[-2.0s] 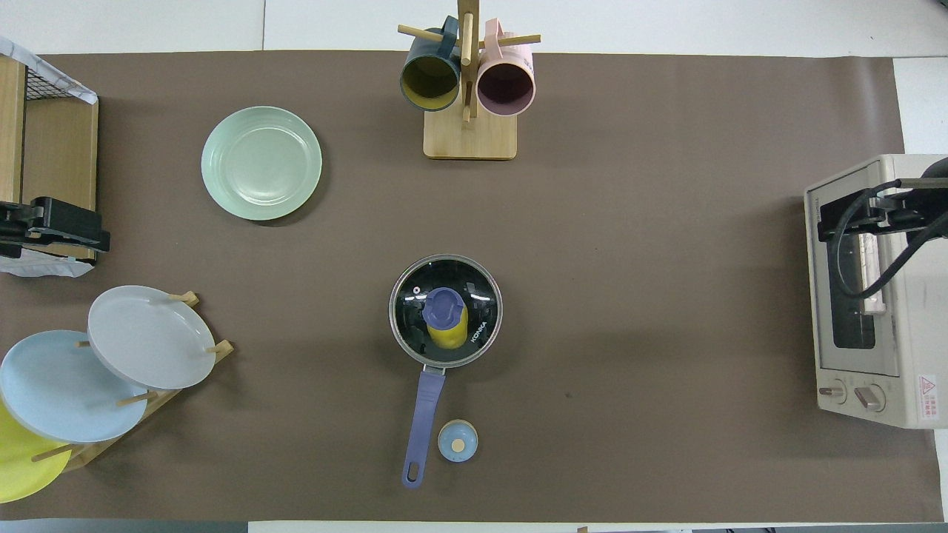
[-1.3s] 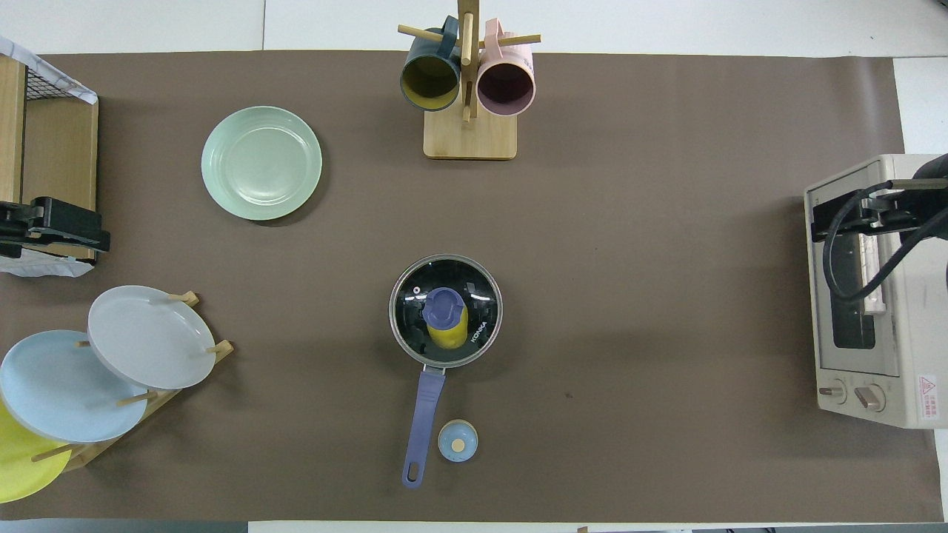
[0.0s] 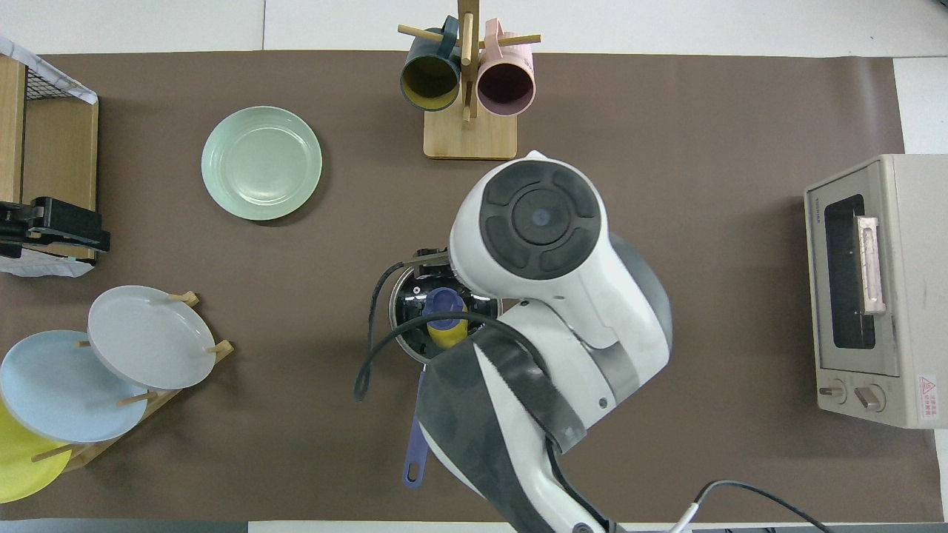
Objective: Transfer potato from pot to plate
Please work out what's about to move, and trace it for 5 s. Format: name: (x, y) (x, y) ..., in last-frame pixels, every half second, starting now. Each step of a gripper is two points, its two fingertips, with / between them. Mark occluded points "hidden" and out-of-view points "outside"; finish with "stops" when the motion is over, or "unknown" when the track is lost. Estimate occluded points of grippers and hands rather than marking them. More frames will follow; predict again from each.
glass lid with blue knob: (446, 309) (446, 309) (446, 309) (446, 309) (446, 309) (463, 295) (495, 264) (562, 235) (656, 222) (694, 234) (700, 249)
robot's left gripper: (99, 240)/(15, 247) (99, 240)/(15, 247) (99, 240)/(15, 247) (99, 240)/(15, 247) (99, 240)/(15, 247) (99, 240)/(15, 247) (99, 240)/(15, 247) (124, 243)/(41, 245) (228, 262)/(147, 266) (426, 289)/(360, 293) (467, 302)/(409, 305)
robot's right gripper: (512, 259)/(443, 266) (484, 284)/(421, 293) (477, 300)/(417, 314) (468, 305)/(411, 321) (467, 300)/(416, 315) (454, 294)/(424, 303) (494, 258)/(463, 266) (595, 215)/(566, 226) (674, 209)/(646, 220) (705, 229)/(680, 241) (714, 242)/(687, 254)

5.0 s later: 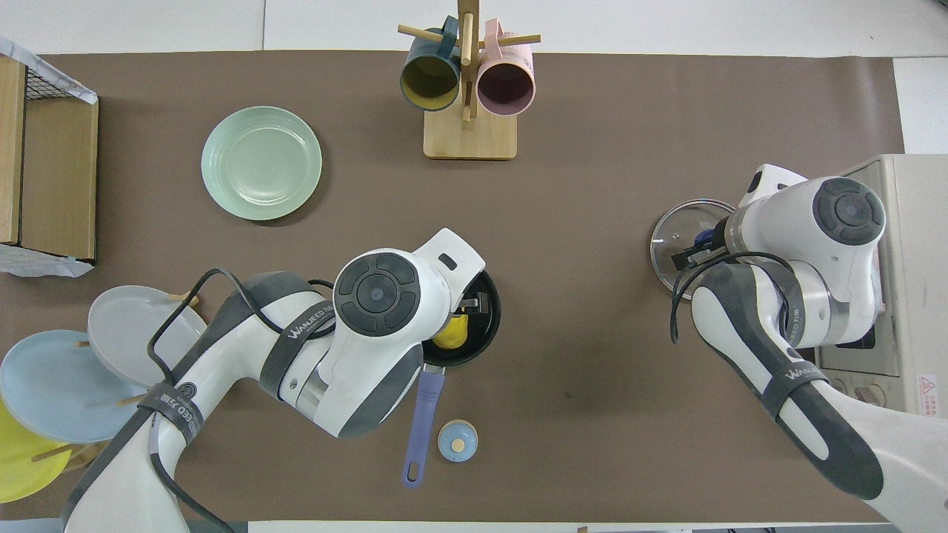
yellow potato: (447, 320) (447, 320) (447, 320) hidden (448, 316) (423, 294) (350, 241) (277, 188) (240, 160) (261, 173) (270, 167)
robot's left gripper: (467, 302)/(409, 305) (471, 307)/(415, 310) (476, 313)/(423, 315) (479, 317)/(430, 320) (469, 315)/(434, 317) (448, 293)/(411, 297) (348, 220)/(305, 227) (242, 152)/(204, 159) (267, 161)/(233, 165) (274, 168)/(241, 170) (270, 158)/(218, 162)
robot's right gripper: (714, 242)/(687, 254) (727, 222)/(677, 244) (797, 207)/(728, 219) (861, 241)/(783, 249) (871, 235)/(793, 241) (885, 232)/(806, 236) (886, 232)/(807, 236) (904, 231)/(824, 233) stops

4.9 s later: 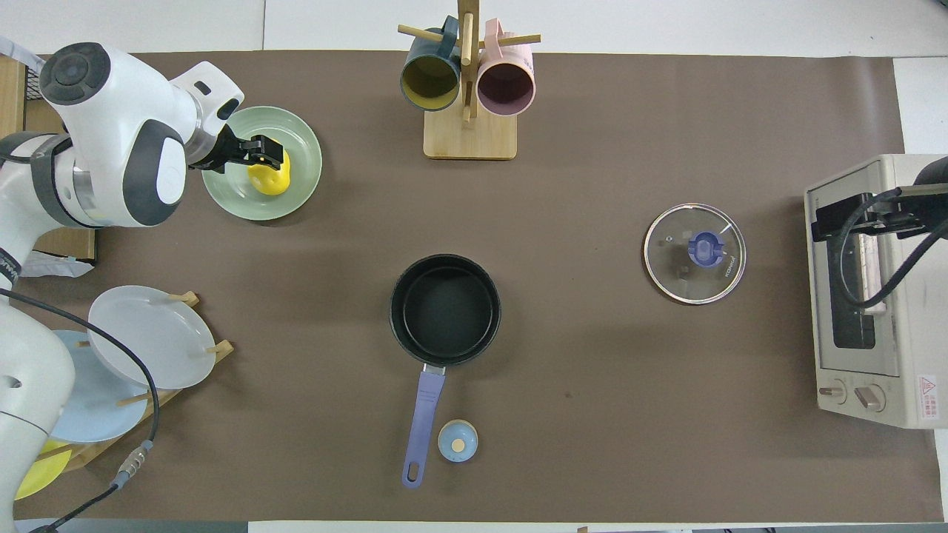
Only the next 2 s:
robot's left gripper: (275, 162)/(226, 165) (210, 144)/(147, 150) (82, 203)/outside (92, 259)/(10, 271) (90, 239)/(8, 250)

